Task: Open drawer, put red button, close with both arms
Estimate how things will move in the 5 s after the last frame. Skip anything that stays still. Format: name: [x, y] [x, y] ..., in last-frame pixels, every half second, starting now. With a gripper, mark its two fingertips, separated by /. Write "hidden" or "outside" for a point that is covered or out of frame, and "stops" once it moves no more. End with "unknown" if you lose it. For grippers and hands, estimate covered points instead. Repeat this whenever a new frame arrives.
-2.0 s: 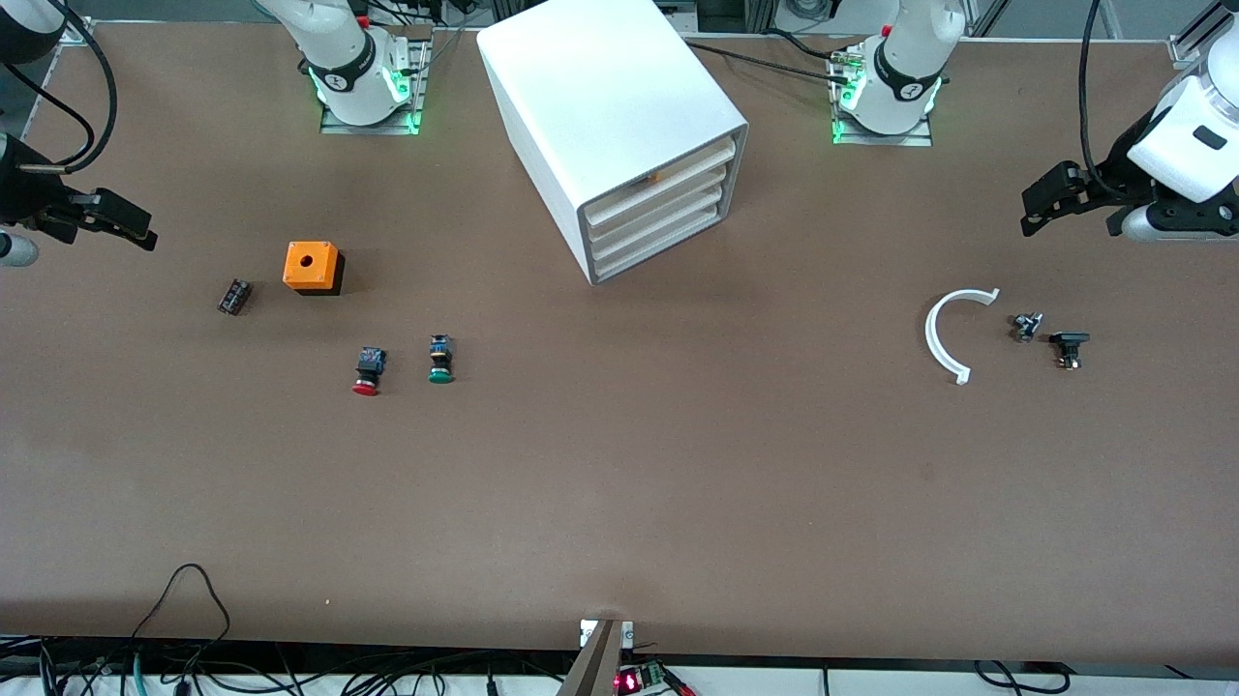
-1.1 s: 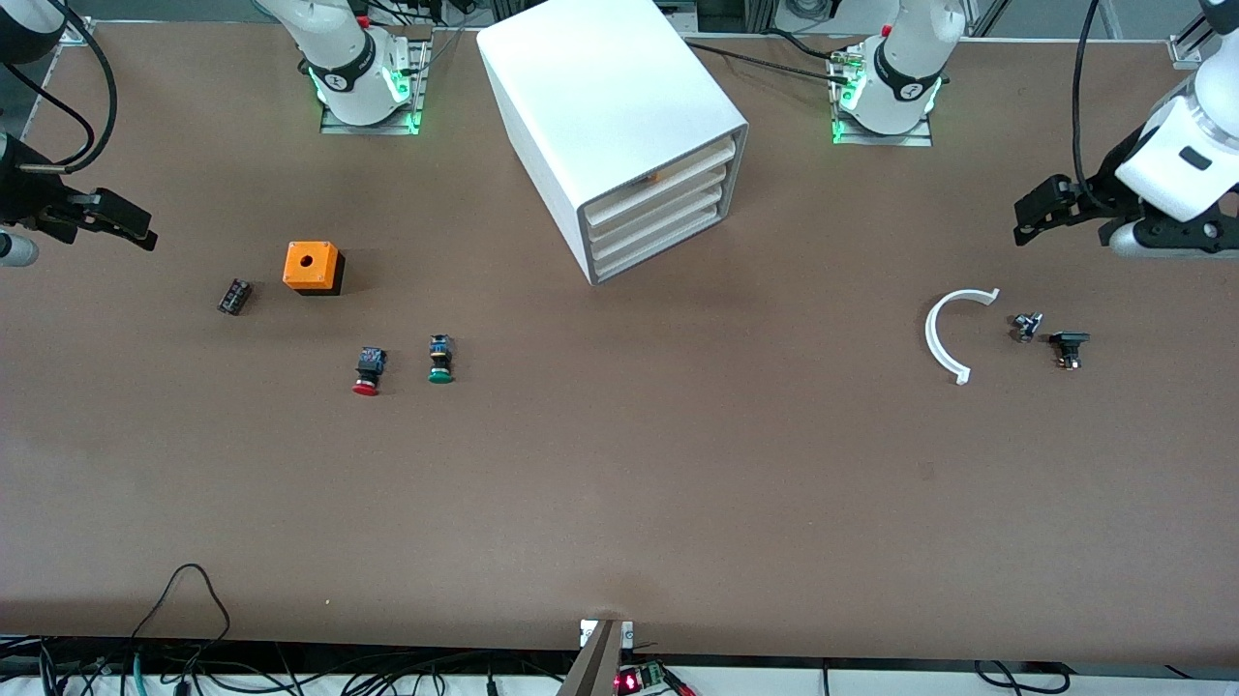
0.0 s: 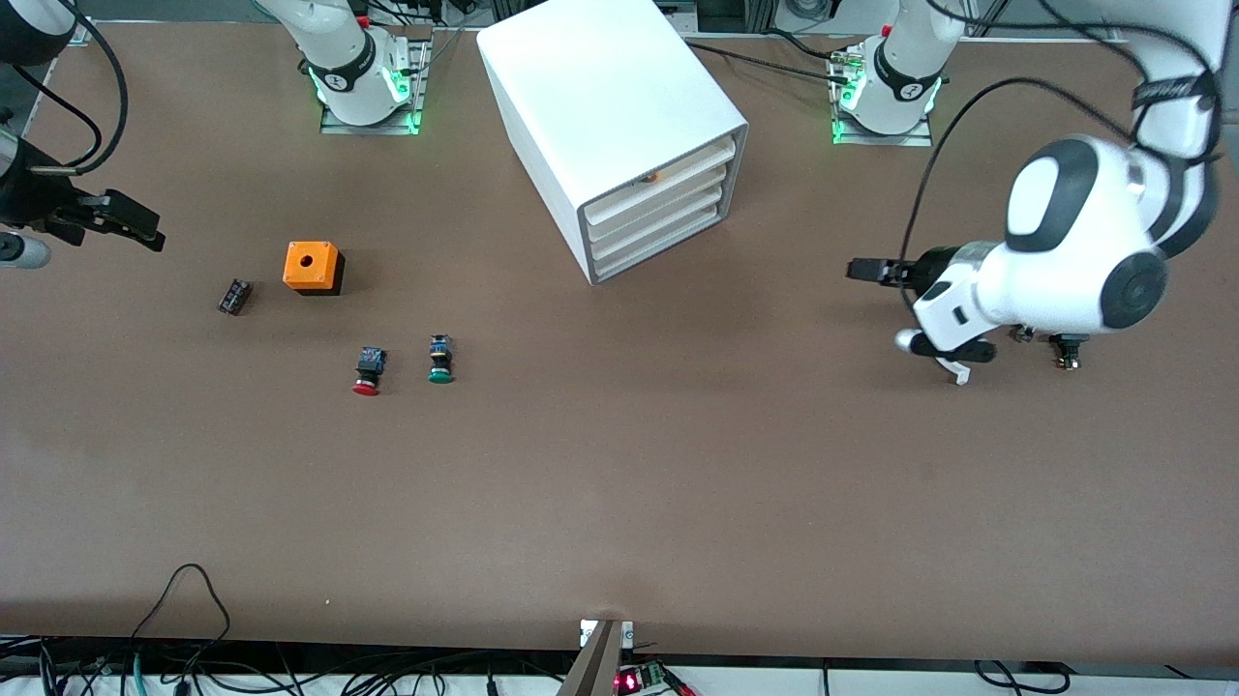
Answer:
red push button: [368, 371] [368, 371] [368, 371] [368, 371] [368, 371] [368, 371] [371, 371] [391, 374] [418, 381] [529, 332] [649, 272]
white drawer: [625, 155] [625, 155] [625, 155] [651, 191] [677, 228] [693, 251] stops
robot's left gripper: [848, 269]/[898, 276] [721, 237]/[754, 249] [673, 197]/[703, 211] [671, 188]/[689, 197] [728, 267]/[741, 272] [753, 302]/[781, 312] [852, 326]/[888, 340] [1005, 266]/[1068, 283] [1007, 244]/[1084, 251] stops
robot's right gripper: [85, 240]/[158, 245] [125, 292]/[194, 296] [203, 323]/[268, 319] [285, 355]/[344, 352] [316, 365]/[369, 365] [330, 357]/[379, 362] [349, 362]/[386, 365] [371, 370]/[392, 370] [392, 384]/[416, 378] [510, 349]/[529, 327] [638, 284]/[642, 259]

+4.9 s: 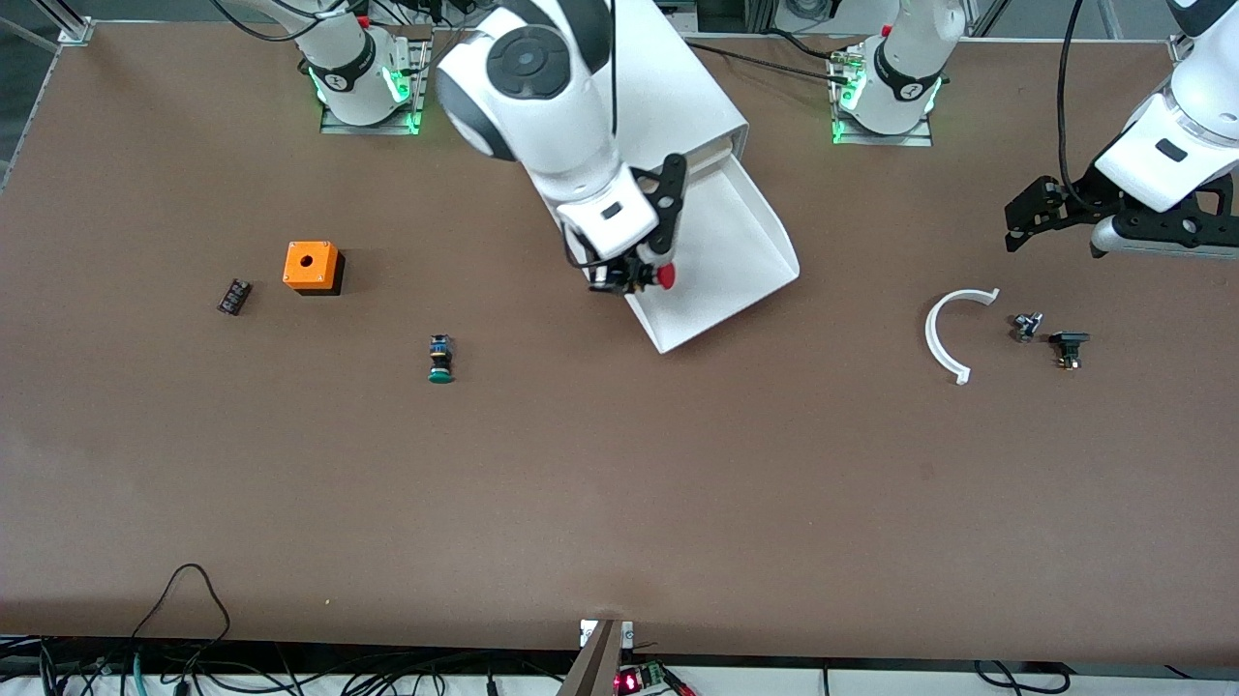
red push button: [643, 276] [677, 252] [687, 250] [691, 249] [691, 249] [691, 249] [691, 249] hidden hidden hidden hidden
white drawer: [693, 251] [693, 251] [693, 251] [693, 251] [693, 251] [693, 251] [693, 251] [670, 219] [646, 184] [625, 155] [625, 155]
robot's left gripper: [1011, 245]/[1088, 251] [1011, 246]/[1087, 251] [1009, 247]/[1086, 253] [1000, 255]/[1077, 262] [954, 299]/[1025, 300] [799, 362]/[853, 350] [730, 339]/[778, 324] [705, 316]/[751, 299] [661, 262]/[709, 253] [646, 239]/[695, 234] [718, 317]/[765, 301]
robot's right gripper: [626, 292]/[631, 267] [665, 272]/[661, 250] [671, 271]/[664, 251] [684, 269]/[674, 240] [678, 302]/[678, 248] [459, 378]/[521, 334] [301, 346]/[374, 354] [125, 321]/[198, 346] [97, 300]/[167, 320] [102, 259]/[172, 272] [99, 262]/[171, 269]

